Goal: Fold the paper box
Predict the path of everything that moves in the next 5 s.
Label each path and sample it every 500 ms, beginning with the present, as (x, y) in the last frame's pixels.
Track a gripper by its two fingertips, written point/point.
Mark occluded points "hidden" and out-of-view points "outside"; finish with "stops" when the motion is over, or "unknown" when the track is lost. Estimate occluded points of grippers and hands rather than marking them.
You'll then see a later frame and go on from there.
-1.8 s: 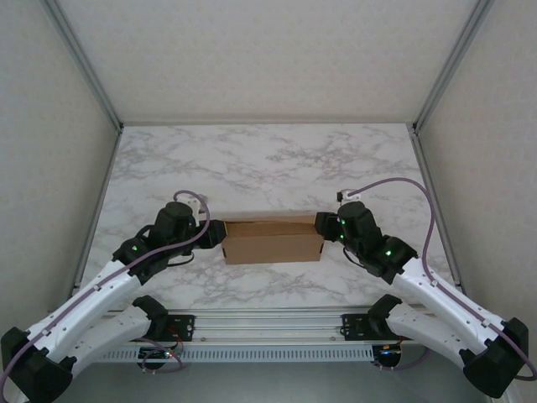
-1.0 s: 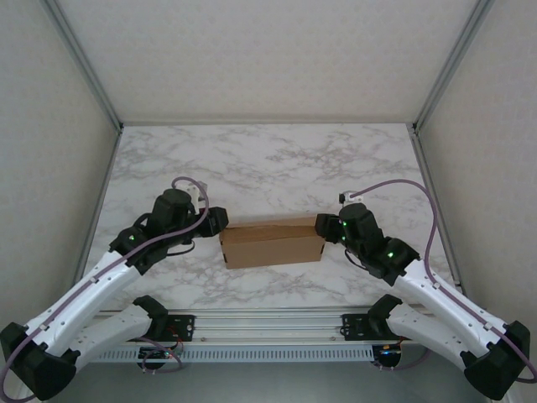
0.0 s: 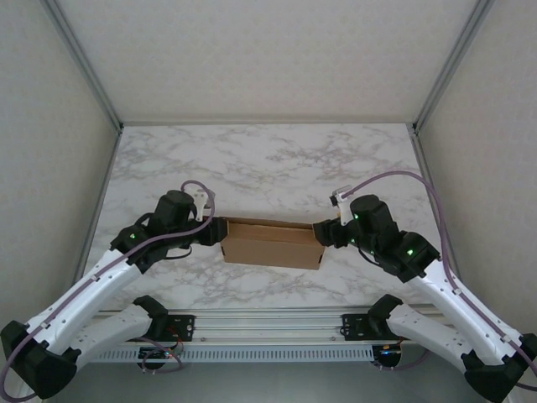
brown cardboard box: (273, 243) (274, 241) (273, 240) (273, 239) (273, 237) (273, 235) (274, 232) (274, 229) stops
robot's left gripper: (216, 224)/(226, 224) (221, 224)/(223, 224) (223, 222)/(223, 222) (223, 222)/(223, 222) (222, 221)/(222, 221) (222, 221)/(222, 221) (221, 222)/(221, 222) (224, 223)/(224, 223) (218, 226)/(229, 226) (212, 199)/(223, 199) (213, 201)/(222, 202)
robot's right gripper: (317, 223)/(337, 215) (319, 228)/(338, 222) (321, 229)/(340, 224) (323, 222)/(344, 217) (294, 221)/(298, 218) (258, 225)/(258, 225) (258, 222)/(258, 222) (259, 219)/(259, 219) (259, 219)/(259, 219) (259, 220)/(260, 220) (276, 216)/(291, 207)

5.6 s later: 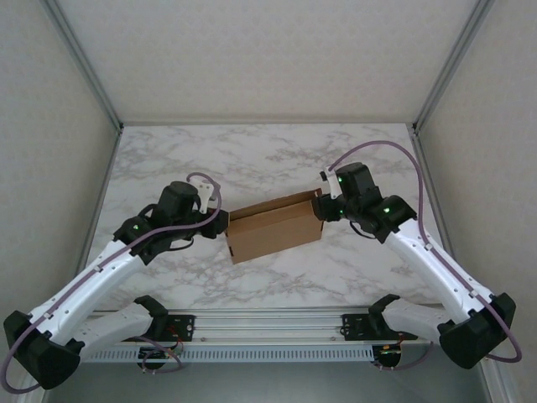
brown cardboard box: (274, 226) (268, 221) (262, 216) (256, 211) (256, 211) (257, 211) (267, 211) (272, 208) (279, 213) (286, 221) (287, 226)
robot's left gripper: (219, 214)/(226, 216) (215, 207)/(224, 209) (205, 205)/(220, 206) (184, 208)/(198, 200) (184, 215)/(194, 206) (201, 206)/(204, 203) (213, 200)/(213, 200) (218, 182)/(218, 182) (232, 190)/(232, 190) (234, 194)/(235, 194) (235, 199)/(235, 200)
robot's right gripper: (317, 203)/(331, 198) (316, 203)/(330, 199) (304, 204)/(316, 201) (288, 205)/(295, 204) (272, 198)/(276, 197) (272, 198)/(275, 197) (273, 198)/(285, 195) (290, 164)/(308, 158) (278, 189)/(287, 162) (278, 206)/(282, 175) (273, 226)/(276, 199)

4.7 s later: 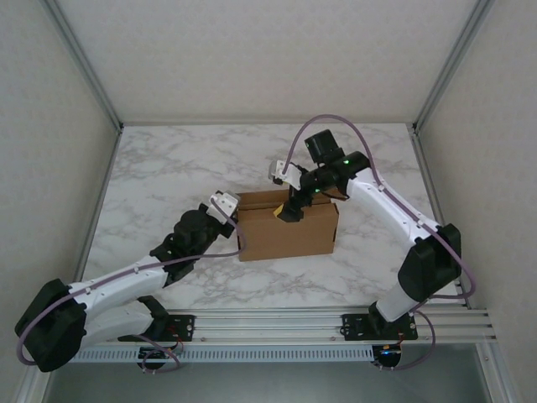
brown cardboard box: (287, 224) (287, 228) (286, 232) (286, 237) (285, 240) (285, 240) (286, 241) (287, 243) (287, 243) (286, 241) (287, 246)
robot's left gripper: (234, 198)/(234, 198) (235, 200)/(235, 200) (234, 203)/(234, 203) (235, 204)/(235, 204) (224, 203)/(236, 213) (216, 203)/(231, 216) (218, 203)/(232, 216) (226, 211)/(235, 218) (231, 215)/(240, 224) (227, 213)/(236, 222) (222, 214)/(231, 221)
robot's right gripper: (276, 213)/(279, 185) (274, 229)/(277, 202) (275, 234)/(277, 209) (276, 227)/(277, 215) (275, 231)/(276, 220) (275, 239)/(276, 220) (276, 242)/(277, 223) (277, 242)/(277, 223) (277, 242)/(277, 224) (275, 244)/(275, 221) (273, 240)/(273, 221)

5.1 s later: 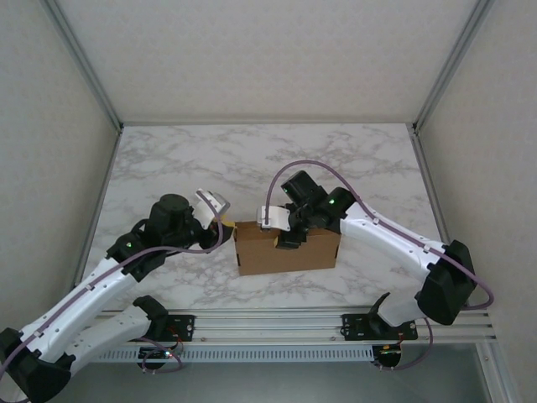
robot's left gripper: (225, 216)/(233, 224) (233, 228)/(239, 235) (238, 231)/(238, 231) (238, 233)/(238, 233) (241, 230)/(241, 230) (242, 226)/(242, 226) (244, 227)/(245, 227) (243, 226)/(248, 228) (243, 225)/(243, 225) stops
robot's right gripper: (276, 242)/(276, 224) (281, 244)/(281, 227) (282, 247)/(283, 224) (286, 251)/(287, 221) (290, 244)/(291, 228) (289, 243)/(290, 228) (291, 243)/(292, 228) (290, 242)/(291, 228) (290, 241)/(291, 228) stops

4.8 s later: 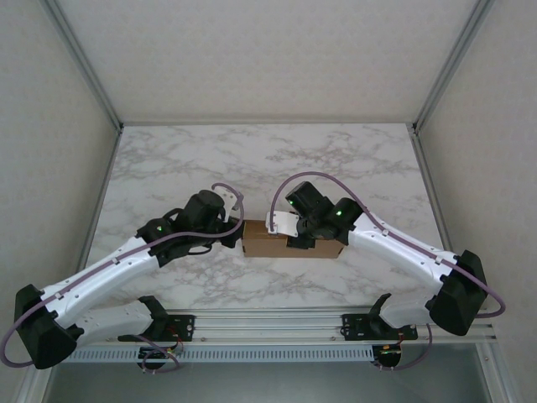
robot's right gripper: (289, 240)/(290, 226) (288, 238)/(289, 224) (288, 237)/(290, 224) (287, 237)/(289, 224) (286, 237)/(288, 224) (286, 237)/(289, 223) (284, 237)/(286, 222) (283, 236)/(286, 222) (283, 236)/(286, 222) (282, 231)/(292, 208) (323, 220)/(337, 208)

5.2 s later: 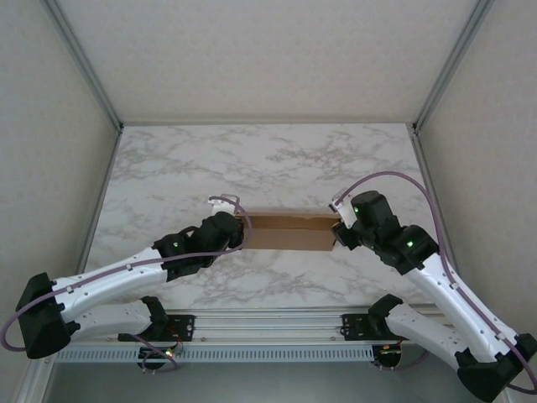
robot's right gripper: (337, 225)/(349, 217) (345, 223)/(345, 223) (339, 220)/(339, 220) (337, 217)/(337, 217) (334, 216)/(334, 216) (334, 214)/(334, 214) (343, 218)/(343, 218) (341, 217)/(341, 217) (332, 219)/(349, 216) (335, 202)/(350, 202) (337, 210)/(345, 211)

